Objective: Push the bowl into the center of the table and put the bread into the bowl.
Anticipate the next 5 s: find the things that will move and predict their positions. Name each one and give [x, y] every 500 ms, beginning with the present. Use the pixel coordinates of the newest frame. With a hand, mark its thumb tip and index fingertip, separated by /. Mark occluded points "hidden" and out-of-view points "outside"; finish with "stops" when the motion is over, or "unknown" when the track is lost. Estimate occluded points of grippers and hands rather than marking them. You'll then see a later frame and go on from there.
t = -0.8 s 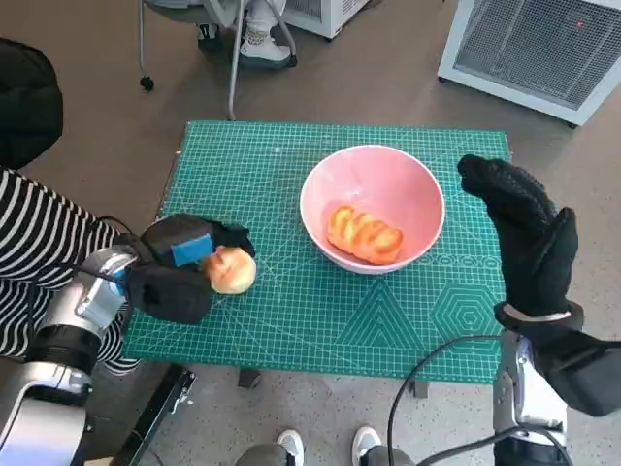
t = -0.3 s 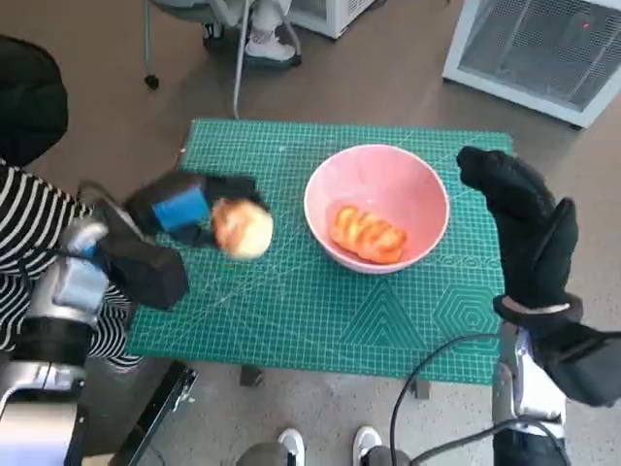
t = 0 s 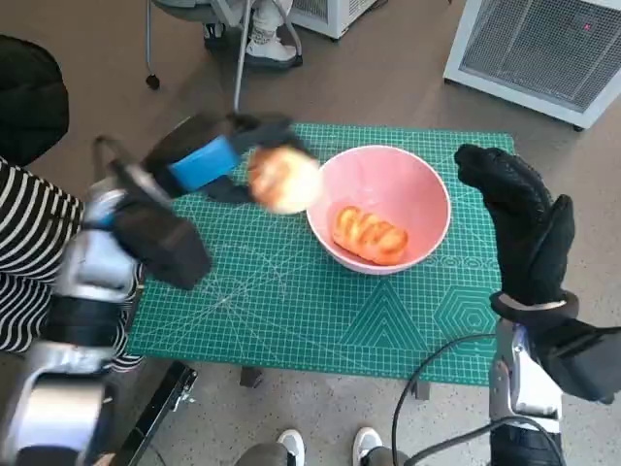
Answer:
round bread bun: [284, 179] [365, 171] [392, 199] [384, 218] [390, 208] [376, 205] [385, 207] stops
left robot hand: [258, 197]/[309, 158] [339, 186]/[390, 148] [370, 207]/[418, 176] [369, 218]/[407, 200] [366, 205]/[422, 162] [357, 196]/[378, 92] [316, 214]/[333, 107] [317, 230]/[328, 116] [289, 220]/[305, 112] [277, 212]/[298, 111] [279, 211]/[302, 112]
right robot hand: [565, 196]/[462, 150] [560, 193]/[458, 149] [565, 196]/[461, 148] [568, 201]/[463, 149] [572, 206]/[467, 152] [575, 204]/[471, 149] [567, 201]/[467, 141] [556, 196]/[459, 140] [552, 191]/[458, 138] [550, 187]/[458, 137] [550, 181]/[458, 132]

